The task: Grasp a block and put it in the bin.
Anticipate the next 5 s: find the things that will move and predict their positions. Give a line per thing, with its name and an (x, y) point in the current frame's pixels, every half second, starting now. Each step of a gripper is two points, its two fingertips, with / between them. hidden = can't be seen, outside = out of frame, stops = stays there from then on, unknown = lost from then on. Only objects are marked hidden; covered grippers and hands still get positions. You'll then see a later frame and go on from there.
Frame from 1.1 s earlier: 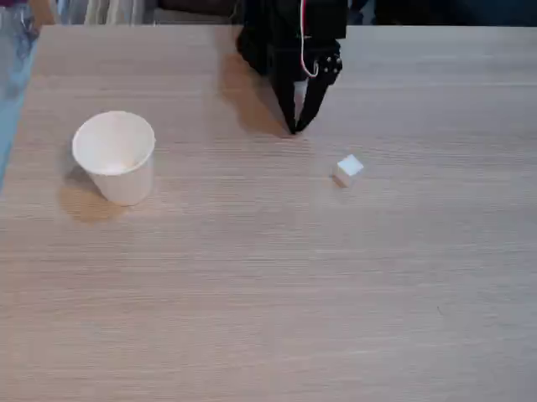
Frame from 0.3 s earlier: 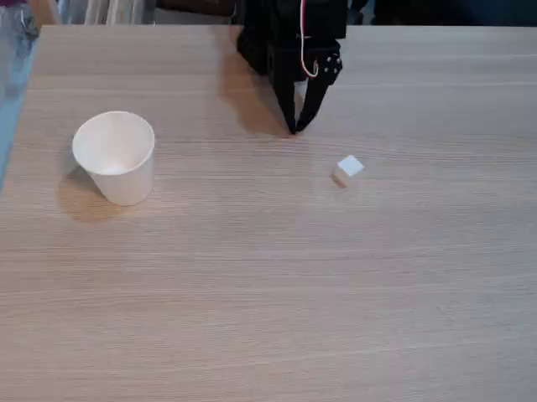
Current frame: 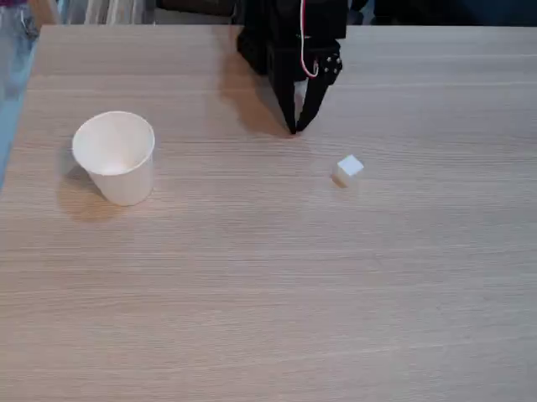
gripper: (295, 130)/(295, 130) (297, 119)/(297, 119) (312, 126)/(312, 126) (319, 127)/(335, 125) (325, 120)/(349, 115) (332, 126)/(358, 119) (342, 139)/(367, 129) (335, 158)/(360, 149) (330, 167)/(356, 158) (339, 171)/(364, 161) (341, 176)/(366, 166)

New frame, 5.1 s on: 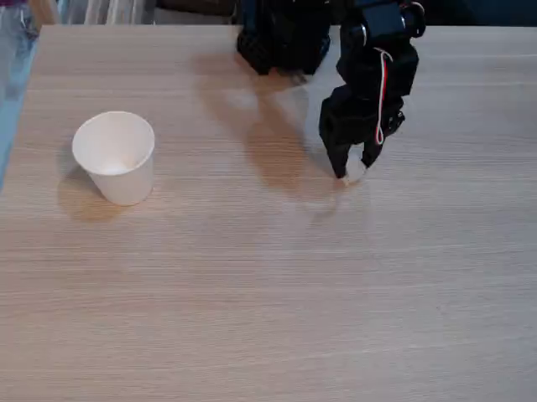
small white cube: (353, 170) (350, 172) (331, 183) (252, 168) (159, 134) (119, 120) (115, 123) (117, 132) (117, 157) (117, 172) (117, 172)
gripper: (341, 177)/(365, 167) (342, 177)/(355, 171) (325, 189)/(339, 184) (242, 175)/(261, 176) (148, 137)/(168, 144) (98, 106)/(114, 116) (107, 121)/(123, 130) (107, 125)/(132, 140) (134, 131)/(137, 133) (212, 124)/(212, 124) (275, 149)/(275, 149)

